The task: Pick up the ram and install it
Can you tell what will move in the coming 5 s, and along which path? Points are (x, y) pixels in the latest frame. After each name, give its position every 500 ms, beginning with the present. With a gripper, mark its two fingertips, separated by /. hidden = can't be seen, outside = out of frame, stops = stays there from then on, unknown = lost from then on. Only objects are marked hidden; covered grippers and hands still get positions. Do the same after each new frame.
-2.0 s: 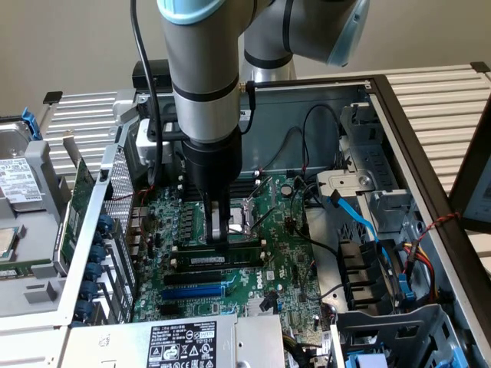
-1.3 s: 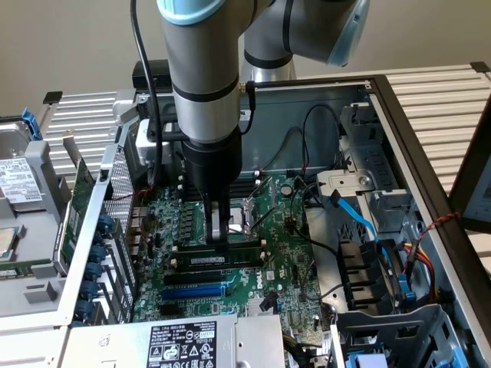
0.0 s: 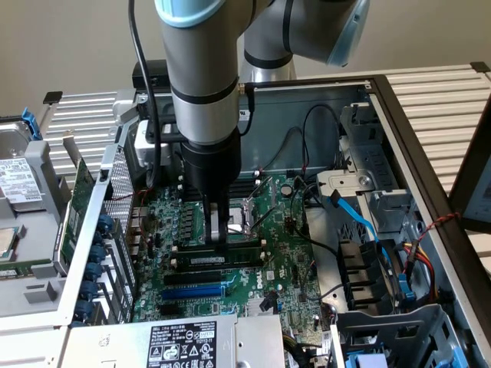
black two-finger gripper: (220, 252)/(220, 248) (220, 252)/(220, 248) (220, 248)/(220, 245) (219, 242)/(219, 238) (219, 239)/(219, 235) (218, 237)/(218, 233) (216, 238)/(216, 234) (214, 238)/(214, 234) (212, 239)/(212, 235) stops

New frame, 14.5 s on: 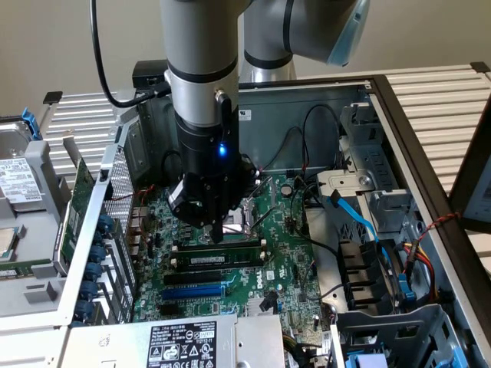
black two-finger gripper: (215, 242)/(219, 241) (215, 244)/(220, 242) (216, 244)/(220, 243) (216, 244)/(220, 243) (216, 245)/(220, 244) (214, 245)/(220, 244) (209, 247)/(215, 246) (201, 251)/(206, 251) (197, 252)/(202, 252) (194, 253)/(199, 252) (193, 254)/(198, 253)

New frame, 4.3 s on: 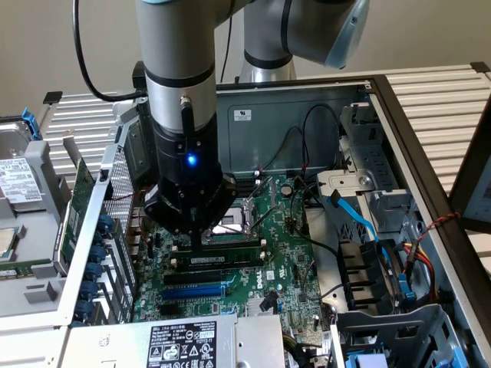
black two-finger gripper: (194, 253)/(199, 252) (193, 254)/(198, 253) (192, 254)/(197, 253) (191, 255)/(196, 254) (190, 255)/(195, 255) (190, 256)/(195, 255) (190, 256)/(195, 255) (190, 257)/(195, 256) (194, 254)/(200, 253) (202, 249)/(208, 248) (210, 244)/(216, 244)

